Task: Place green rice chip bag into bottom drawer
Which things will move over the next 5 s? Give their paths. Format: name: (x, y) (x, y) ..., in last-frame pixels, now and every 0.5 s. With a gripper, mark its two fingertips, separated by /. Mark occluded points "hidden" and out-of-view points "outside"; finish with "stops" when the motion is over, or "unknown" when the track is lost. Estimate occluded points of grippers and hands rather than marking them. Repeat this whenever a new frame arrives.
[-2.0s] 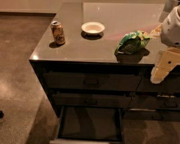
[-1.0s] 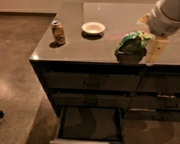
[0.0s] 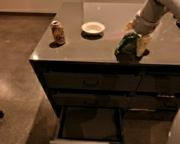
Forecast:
green rice chip bag: (133, 42) (133, 44) (139, 41) (150, 35) (170, 25) (168, 31) (166, 38) (160, 51) (152, 66) (140, 74) (119, 81)
robot gripper: (123, 30)/(138, 56) (123, 36)/(132, 54) (131, 35)/(136, 48) (145, 30)/(148, 38) (168, 20)/(170, 24) (166, 26)/(168, 30) (164, 33)/(165, 37) (156, 48)/(157, 52) (149, 64)/(150, 69) (135, 73)/(135, 77) (115, 80)/(115, 84)

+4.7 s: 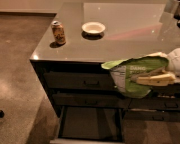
green rice chip bag: (135, 74) (111, 84) (100, 92) (97, 100) (94, 105) (92, 109) (93, 113) (92, 118) (91, 124) (91, 125) (90, 129)
robot gripper: (130, 73)/(130, 78) (107, 83)/(107, 87) (97, 90)/(97, 94) (94, 97)/(94, 101) (92, 102)/(92, 106) (90, 106)/(90, 110) (91, 110)/(91, 114) (91, 114)/(91, 118) (90, 120)/(90, 124) (90, 120)/(90, 126) (89, 122)/(88, 131)

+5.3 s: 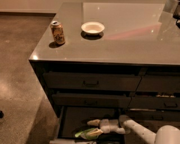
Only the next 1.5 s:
green rice chip bag: (89, 134) (90, 134) (93, 133) (96, 132)
robot gripper: (87, 123)/(86, 134) (90, 117)/(90, 139) (92, 115)/(93, 142) (92, 115)/(95, 143)

